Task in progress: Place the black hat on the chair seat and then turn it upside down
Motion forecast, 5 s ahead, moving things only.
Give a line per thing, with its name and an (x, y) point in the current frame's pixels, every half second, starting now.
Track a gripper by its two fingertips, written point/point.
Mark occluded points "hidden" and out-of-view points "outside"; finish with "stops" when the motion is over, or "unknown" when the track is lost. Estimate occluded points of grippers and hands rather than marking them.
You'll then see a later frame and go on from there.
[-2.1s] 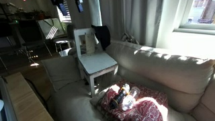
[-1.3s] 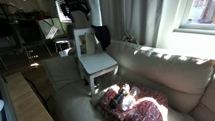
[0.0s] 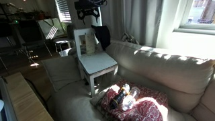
black hat: (102, 37) (102, 37) (102, 37) (103, 36) (104, 36) (104, 32) (115, 31) (115, 38) (109, 47) (104, 51) (100, 54)
gripper: (96, 22)/(85, 24) (103, 27)/(92, 29) (102, 29)/(92, 30) (100, 31)/(95, 32) (99, 30)/(99, 30) (105, 26)/(105, 26) (117, 23)/(117, 23) (117, 30)/(116, 30) (106, 42)/(106, 42) (94, 50)/(94, 50) (87, 56)/(86, 56)

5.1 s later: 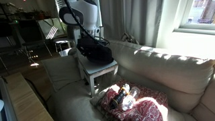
black hat: (99, 54) (103, 59) (103, 59) (103, 59) (103, 59) (103, 59) (103, 59) (103, 59) (103, 58) (102, 57) (99, 53)
gripper: (87, 56)/(85, 56) (89, 56)/(79, 57) (95, 54)/(82, 54) (95, 53)/(82, 53) (106, 63)/(93, 60) (114, 67)/(103, 62) (119, 69)/(110, 64) (120, 70)/(113, 65) (117, 66)/(115, 65) (117, 62)/(117, 61) (114, 52)/(113, 52)

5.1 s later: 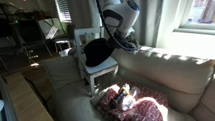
black hat: (98, 52) (95, 50) (99, 47) (99, 49) (97, 51) (93, 53) (89, 54) (90, 54) (92, 54) (102, 56) (103, 57)
gripper: (113, 50)/(112, 50) (109, 45)/(109, 45) (106, 35)/(106, 35) (101, 34)/(101, 34) (97, 40)/(96, 40) (89, 49)/(89, 49) (82, 51)/(82, 51) (80, 54)/(80, 54) (80, 54)/(79, 54) (85, 51)/(79, 51) (90, 49)/(78, 48)

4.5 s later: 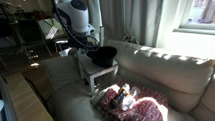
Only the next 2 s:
gripper: (86, 51)/(79, 50) (90, 49)/(78, 47) (99, 43)/(87, 42) (108, 32)/(94, 28) (110, 16)/(93, 10)

